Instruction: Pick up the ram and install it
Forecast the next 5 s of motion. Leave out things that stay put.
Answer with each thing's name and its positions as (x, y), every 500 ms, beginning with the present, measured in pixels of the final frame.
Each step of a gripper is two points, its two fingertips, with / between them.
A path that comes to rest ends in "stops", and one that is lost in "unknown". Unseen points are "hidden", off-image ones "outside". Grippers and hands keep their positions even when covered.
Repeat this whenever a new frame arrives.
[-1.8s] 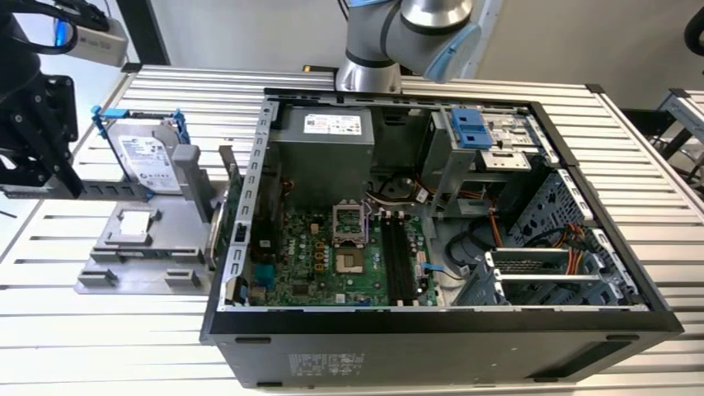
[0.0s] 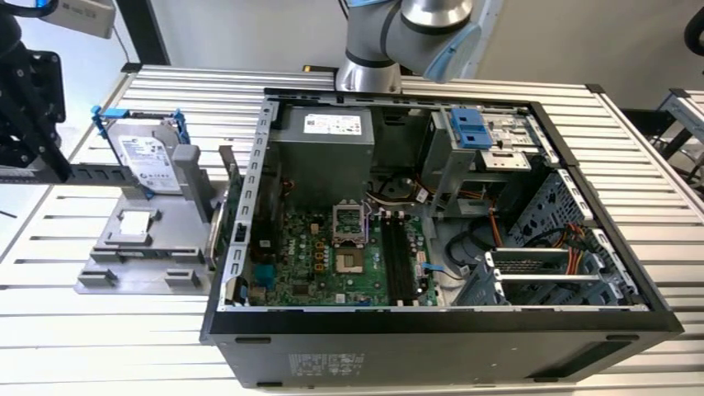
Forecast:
RAM stick: (60, 174) (61, 172) (62, 170) (63, 168) (64, 166) (81, 166) (97, 166) (113, 166) (129, 166) (138, 166) (141, 166)
gripper: (59, 174)/(59, 174) (56, 170)/(56, 170) (53, 166)/(53, 166) (52, 165)/(52, 165) (64, 165)/(64, 165) (82, 166)/(82, 166) (100, 166)/(100, 166) (117, 166)/(117, 166) (132, 166)/(132, 166) (141, 167)/(141, 167) (141, 167)/(141, 167)

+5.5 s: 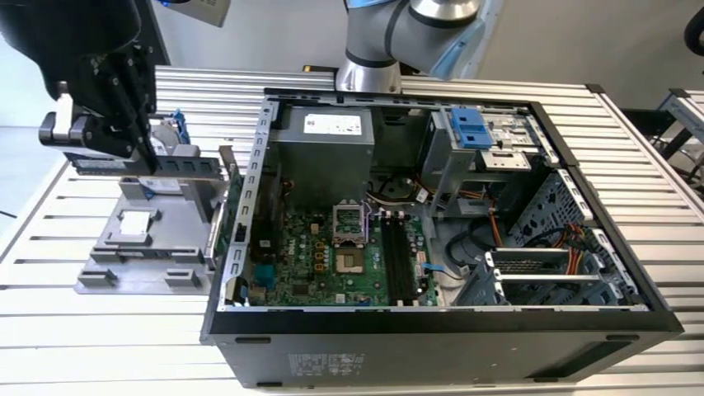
RAM stick: (145, 166) (157, 166) (170, 166) (182, 166) (196, 167) (212, 167) (228, 167) (242, 167) (255, 167) (265, 168) (274, 168)
gripper: (147, 167)/(147, 167) (160, 167)/(160, 167) (173, 167)/(173, 167) (186, 167)/(186, 167) (201, 168)/(201, 168) (217, 168)/(217, 168) (231, 168)/(231, 168) (244, 168)/(244, 168) (255, 168)/(255, 168) (265, 169)/(265, 169) (274, 169)/(274, 169)

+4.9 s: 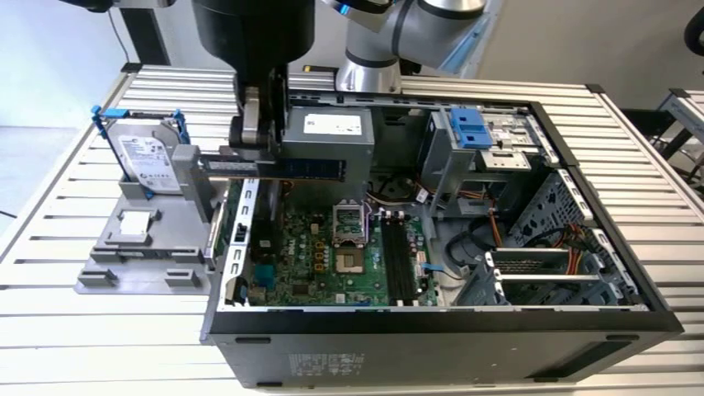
RAM stick: (273, 168) (281, 168) (289, 168) (297, 168) (307, 168) (323, 168) (339, 167) (354, 167) (367, 167) (381, 167) (390, 167)
gripper: (273, 169)/(273, 169) (282, 169)/(282, 169) (288, 169)/(288, 169) (296, 169)/(296, 169) (309, 169)/(309, 169) (324, 169)/(324, 169) (339, 169)/(339, 169) (353, 169)/(353, 169) (365, 169)/(365, 169) (378, 169)/(378, 169) (388, 169)/(388, 169)

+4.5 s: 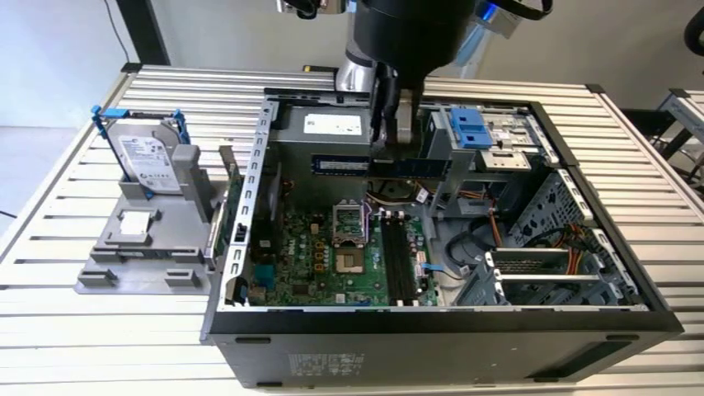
RAM stick: (381, 167) (390, 167) (399, 167) (407, 164) (414, 159) (421, 154) (429, 149) (435, 144) (438, 141) stops
gripper: (378, 169)/(378, 169) (388, 169)/(388, 169) (396, 168)/(396, 168) (410, 167)/(410, 167) (418, 159)/(418, 159) (419, 149)/(419, 149) (427, 147)/(427, 147) (432, 146)/(432, 146) (435, 141)/(435, 141) stops

